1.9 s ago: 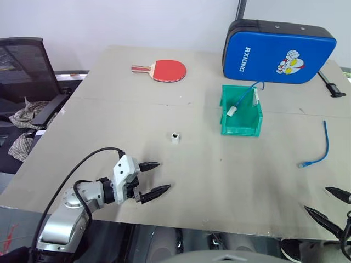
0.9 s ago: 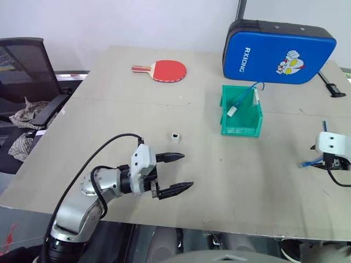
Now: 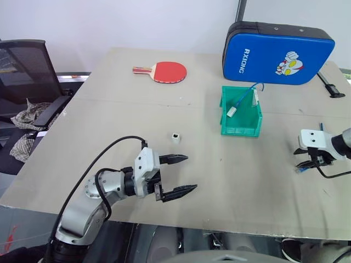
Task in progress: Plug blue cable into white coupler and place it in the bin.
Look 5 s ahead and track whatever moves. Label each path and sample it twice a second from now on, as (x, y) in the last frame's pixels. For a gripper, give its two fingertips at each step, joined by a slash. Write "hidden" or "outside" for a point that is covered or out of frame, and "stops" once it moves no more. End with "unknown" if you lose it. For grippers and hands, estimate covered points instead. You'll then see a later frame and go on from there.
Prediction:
blue network cable: (321, 153) (322, 153) (301, 155) (279, 157) (259, 157) (260, 157) (261, 158) (260, 155) (260, 152) (260, 149) (260, 147)
left gripper: (188, 157)/(197, 185) (188, 157)/(197, 185) (195, 152)/(204, 178) (202, 147)/(210, 171) (212, 142)/(218, 165) (220, 151)/(224, 164) (228, 159)/(229, 163) (225, 159)/(227, 162) (223, 158)/(224, 161) (220, 151)/(222, 159) (192, 137)/(199, 150)
right gripper: (293, 154)/(295, 167) (299, 162)/(303, 177) (285, 160)/(283, 177) (271, 157)/(263, 177) (269, 157)/(252, 178) (278, 166)/(258, 188) (287, 175)/(264, 197) (267, 166)/(250, 181) (246, 159)/(237, 167) (229, 153)/(226, 157) (230, 151)/(227, 155)

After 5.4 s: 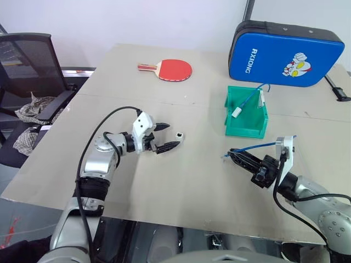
blue network cable: (260, 146) (263, 146) (265, 141) (256, 134) (250, 130) (247, 127) (245, 127) (238, 126) (241, 120) (280, 98) (284, 82)
small white coupler: (179, 137) (184, 137) (189, 138) (206, 153) (213, 161) (213, 161) (213, 161) (212, 161) (215, 155) (237, 124) (244, 111)
left gripper: (170, 125)/(180, 142) (182, 131)/(190, 142) (192, 137)/(197, 141) (209, 151)/(212, 159) (215, 158)/(217, 168) (215, 158)/(217, 168) (215, 159)/(216, 168) (213, 160)/(215, 169) (210, 157)/(213, 167) (199, 140)/(206, 154) (188, 126)/(199, 143)
right gripper: (230, 149)/(228, 153) (232, 149)/(229, 153) (233, 145)/(230, 148) (224, 146)/(222, 151) (219, 150)/(218, 156) (216, 152)/(216, 157) (215, 153)/(215, 159) (213, 155)/(213, 160) (217, 150)/(217, 155) (243, 116)/(241, 121) (261, 94)/(252, 101)

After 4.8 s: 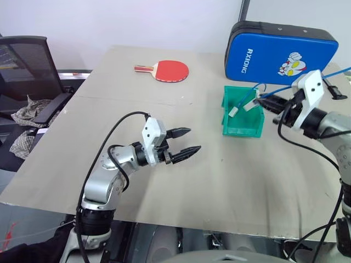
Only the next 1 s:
blue network cable: (303, 84) (256, 80) (245, 150)
small white coupler: (250, 106) (234, 118) (236, 122)
left gripper: (191, 129)/(201, 146) (182, 122)/(196, 138) (175, 133)/(189, 147)
right gripper: (259, 96)/(256, 101) (265, 91)/(247, 102) (306, 129)/(284, 144)

